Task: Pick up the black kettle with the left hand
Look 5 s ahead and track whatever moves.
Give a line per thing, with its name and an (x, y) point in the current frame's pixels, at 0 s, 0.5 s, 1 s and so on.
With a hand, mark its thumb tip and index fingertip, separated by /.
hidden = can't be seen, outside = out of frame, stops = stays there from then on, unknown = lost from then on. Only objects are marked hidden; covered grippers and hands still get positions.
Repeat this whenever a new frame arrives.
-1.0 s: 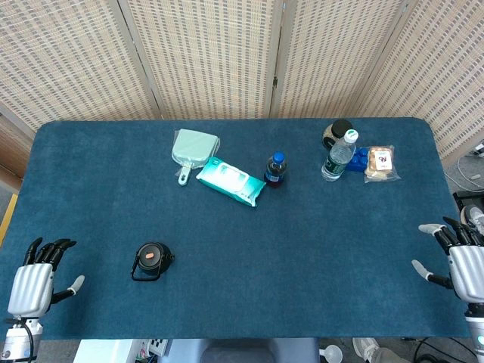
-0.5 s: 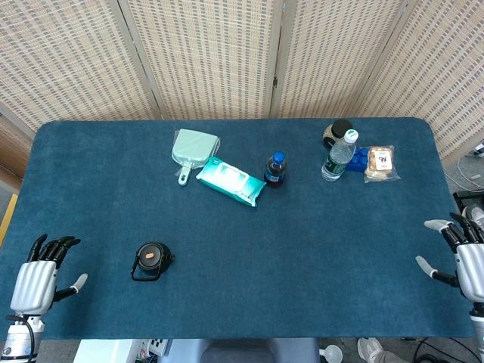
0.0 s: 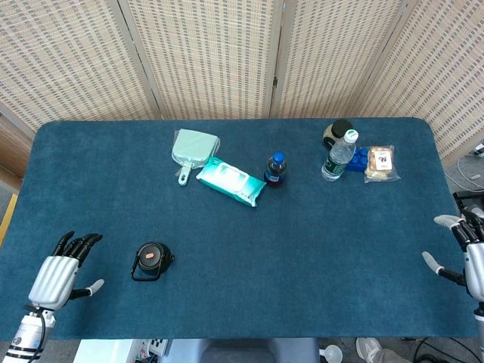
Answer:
black kettle: (154, 260) (154, 260) (154, 260) (154, 257) (154, 245) stops
left robot hand: (103, 281)/(102, 237) (126, 288)/(134, 242) (146, 287)/(157, 243) (144, 279)/(156, 235) (139, 265)/(146, 223) (137, 273)/(143, 238) (143, 279)/(148, 246) (144, 282)/(149, 250) (142, 281)/(147, 251) (141, 282)/(147, 253) (144, 284)/(150, 256)
right robot hand: (423, 253)/(434, 219) (426, 254)/(437, 219) (433, 257)/(445, 223) (434, 259)/(448, 225) (433, 259)/(447, 225) (432, 260)/(446, 225) (434, 260)/(447, 226) (437, 257)/(454, 221) (439, 258)/(458, 220) (441, 257)/(462, 219) (442, 259)/(464, 221)

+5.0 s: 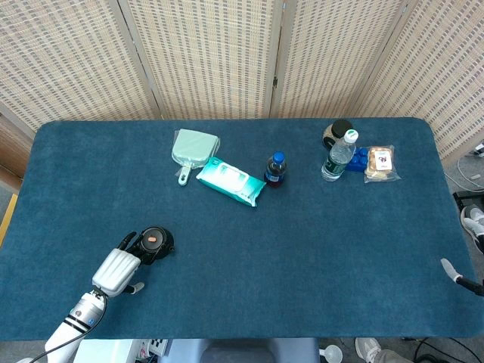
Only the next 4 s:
black kettle: (155, 244) (157, 246) (159, 249) (160, 255) (153, 271) (141, 262) (138, 258) (137, 256) (133, 255)
left robot hand: (144, 284)/(150, 256) (149, 287)/(156, 261) (154, 285)/(158, 262) (162, 281)/(158, 259) (164, 271)/(146, 260) (149, 259)/(133, 250) (147, 252)/(131, 247) (143, 245)/(130, 246) (139, 246)/(129, 246)

